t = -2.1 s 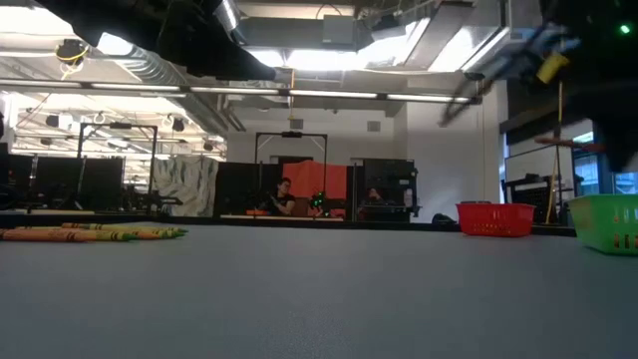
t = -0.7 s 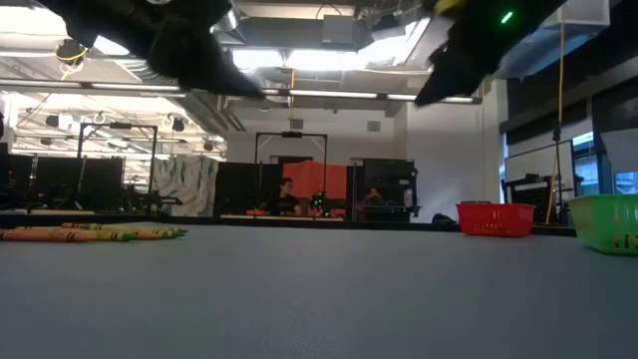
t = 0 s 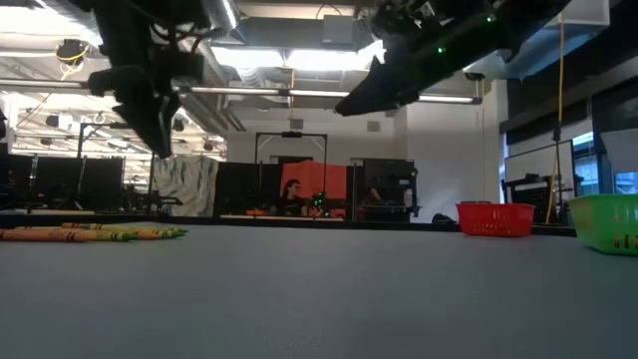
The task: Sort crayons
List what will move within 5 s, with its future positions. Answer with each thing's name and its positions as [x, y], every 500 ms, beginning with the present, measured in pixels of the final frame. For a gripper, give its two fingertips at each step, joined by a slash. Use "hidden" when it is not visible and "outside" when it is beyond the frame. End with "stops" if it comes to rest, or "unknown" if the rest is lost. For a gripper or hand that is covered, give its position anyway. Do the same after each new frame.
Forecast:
green crayon: [112, 226] [112, 226] [112, 226] [112, 226] [112, 226] [151, 181] [216, 107] [256, 84] [269, 80] [309, 96] [373, 119]
robot's left gripper: [168, 158]/[162, 159] [135, 191]/[130, 193] [105, 220]/[98, 223] [98, 229]/[91, 232] [98, 230]/[98, 230] [135, 191]/[135, 191] [216, 109]/[216, 109] [265, 81]/[264, 81] [274, 86]/[274, 86] [273, 80]/[273, 80] [273, 89]/[269, 89]
robot's right gripper: [337, 109]/[342, 113] [337, 114]/[342, 118] [337, 114]/[342, 118] [337, 114]/[341, 118] [337, 114]/[341, 117] [338, 112]/[340, 120] [319, 93]/[323, 107] [296, 42]/[299, 62] [253, 45]/[257, 58] [255, 58]/[256, 60] [311, 91]/[313, 91]

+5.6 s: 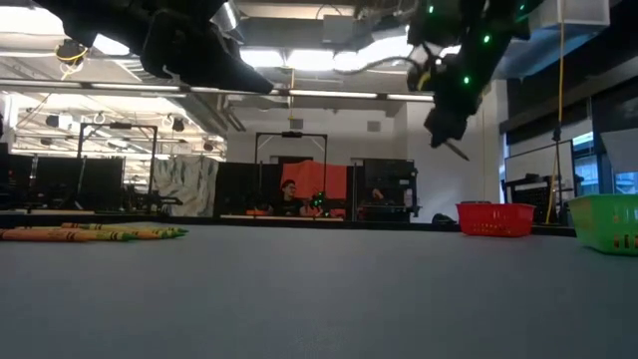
orange crayon: [143, 228] [143, 228] [143, 228] [143, 228] [143, 228] [143, 228] [143, 228] [144, 228] [157, 208] [213, 114] [251, 74]
robot's left gripper: [274, 89]/[270, 89] [271, 95]/[267, 95] [271, 95]/[267, 95] [269, 99]/[264, 98] [216, 153]/[212, 154] [163, 185]/[159, 187] [149, 226]/[142, 227] [150, 235]/[146, 236] [157, 214]/[157, 214] [220, 111]/[220, 112] [265, 55]/[265, 55]
robot's right gripper: [434, 145]/[434, 143] [468, 181]/[470, 179] [481, 198]/[485, 194] [398, 137]/[412, 137] [339, 87]/[347, 91] [330, 47]/[333, 53] [331, 51]/[334, 57] [331, 51]/[334, 57] [332, 52]/[334, 58] [334, 59]/[337, 67] [328, 40]/[330, 55]

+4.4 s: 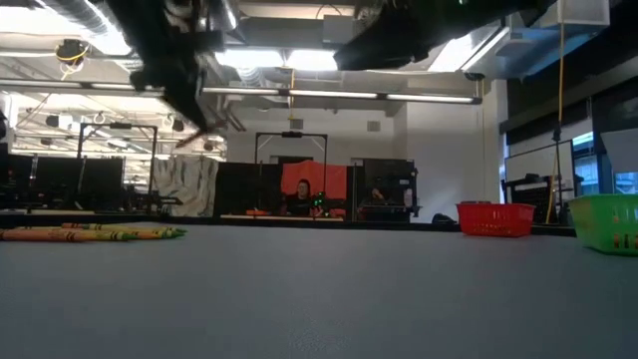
orange crayon: [201, 133] [244, 80] [264, 61] [266, 55] [266, 57] [289, 65] [363, 51] [464, 38] [561, 73] hidden hidden
robot's left gripper: [209, 132]/[208, 132] [261, 63]/[261, 63] [271, 56]/[271, 56] [272, 45]/[272, 45] [270, 42]/[270, 42] [264, 45]/[257, 43] [238, 44]/[234, 44] stops
robot's right gripper: [335, 61]/[338, 68] [330, 48]/[334, 60] [295, 10]/[299, 28] [255, 12]/[261, 25] [255, 21]/[256, 22] [269, 42]/[269, 42] [345, 13]/[345, 13] [445, 9]/[443, 13] [547, 53]/[544, 58] outside outside

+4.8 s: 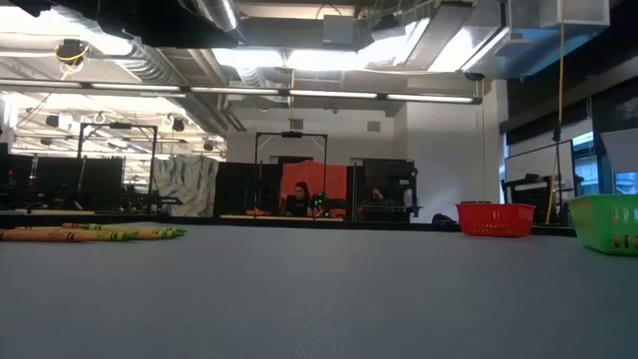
green crayon: [151, 229] [151, 229] [151, 229] [151, 229] [151, 229] [151, 229] [151, 229] [151, 229] [154, 229] [170, 204] [190, 174]
robot's left gripper: [239, 43]/[234, 43] [243, 46]/[238, 47] [246, 38]/[241, 38] [218, 103]/[212, 103] [166, 158]/[160, 160] [146, 188]/[138, 188] [147, 190]/[141, 190] [151, 213]/[145, 216] [166, 230]/[161, 233] [161, 238]/[159, 239] [171, 220]/[171, 220]
robot's right gripper: outside outside outside/[578, 33] [413, 79]/[418, 75] [361, 115]/[365, 109] [322, 88]/[324, 91] [319, 103]/[321, 107] stops

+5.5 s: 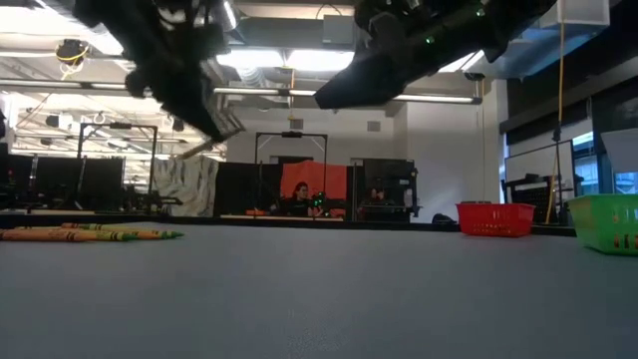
green crayon: [210, 144] [254, 98] [272, 81] [280, 77] [284, 84] [288, 97] [314, 117] [385, 108] [440, 129] [477, 163] [493, 181]
robot's left gripper: [223, 140]/[222, 140] [266, 87]/[265, 87] [286, 66]/[286, 66] [294, 61]/[293, 61] [293, 63]/[293, 63] [265, 55]/[258, 52] [209, 80]/[204, 80] [198, 72]/[195, 71] stops
robot's right gripper: [316, 99]/[319, 106] [305, 71]/[308, 85] [283, 49]/[284, 64] [274, 39]/[274, 50] [274, 44]/[274, 45] [275, 65]/[275, 66] [297, 93]/[298, 93] [365, 89]/[365, 89] [424, 126]/[424, 126] [462, 162]/[463, 161] [469, 173]/[470, 172]

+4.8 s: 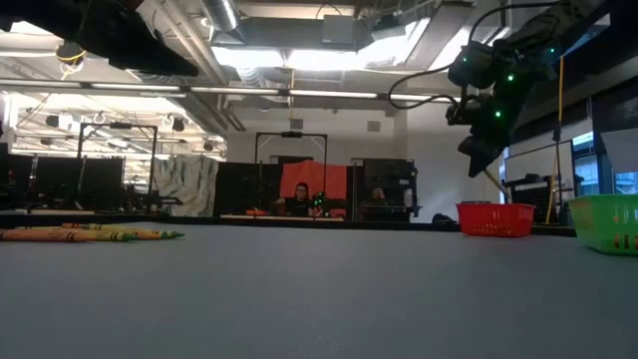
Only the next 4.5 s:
orange crayon: [96, 226] [96, 226] [96, 226] [96, 226] [96, 226] [96, 226] [116, 207] [167, 160] [221, 110] [270, 57]
robot's left gripper: [199, 73]/[196, 72] [199, 73]/[196, 72] [203, 99]/[200, 96] [160, 163]/[157, 164] [126, 214]/[123, 215] [115, 229]/[111, 231] [106, 239]/[105, 239] [160, 185]/[160, 186] [254, 85]/[254, 85] [287, 15]/[287, 14]
robot's right gripper: [471, 174]/[471, 173] [467, 181]/[476, 176] [369, 83]/[371, 93] [346, 23]/[338, 38] [348, 22]/[339, 36] [349, 25]/[340, 39] [349, 25]/[340, 39] [350, 30]/[341, 45] [342, 54]/[336, 72] [320, 43]/[318, 61]

